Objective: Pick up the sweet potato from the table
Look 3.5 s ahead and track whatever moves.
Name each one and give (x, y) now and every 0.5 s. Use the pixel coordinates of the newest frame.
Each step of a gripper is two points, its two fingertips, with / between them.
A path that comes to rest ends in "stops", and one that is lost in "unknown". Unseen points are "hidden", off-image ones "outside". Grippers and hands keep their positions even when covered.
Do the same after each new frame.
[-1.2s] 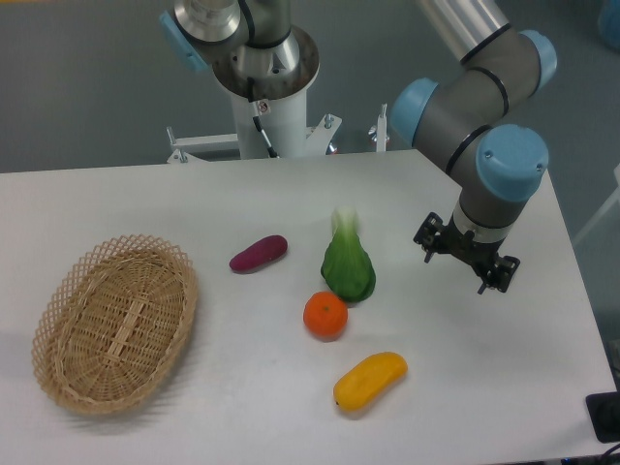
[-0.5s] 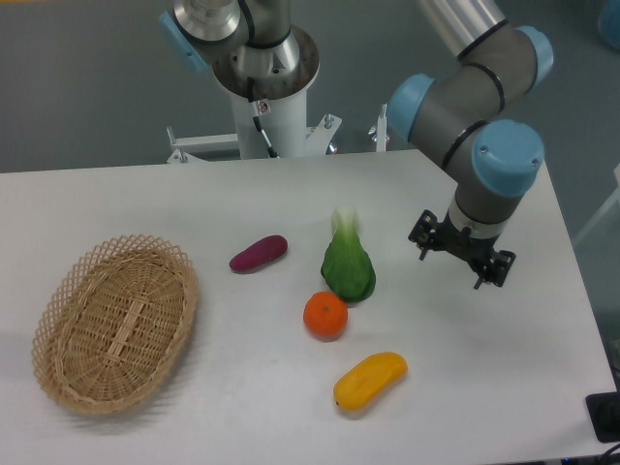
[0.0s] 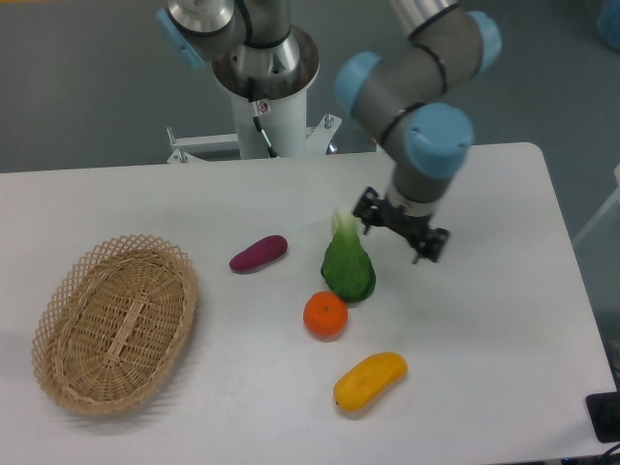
purple sweet potato: (259, 253) (259, 253) (259, 253) (259, 253) (258, 253) (259, 254) (279, 258) (331, 268)
gripper: (416, 257)/(370, 230) (337, 260)/(295, 231) (290, 266)/(253, 235) (276, 263)/(241, 231) (274, 269)/(239, 239) (260, 257)/(254, 251) (272, 254)/(268, 251) (338, 266)/(333, 264)

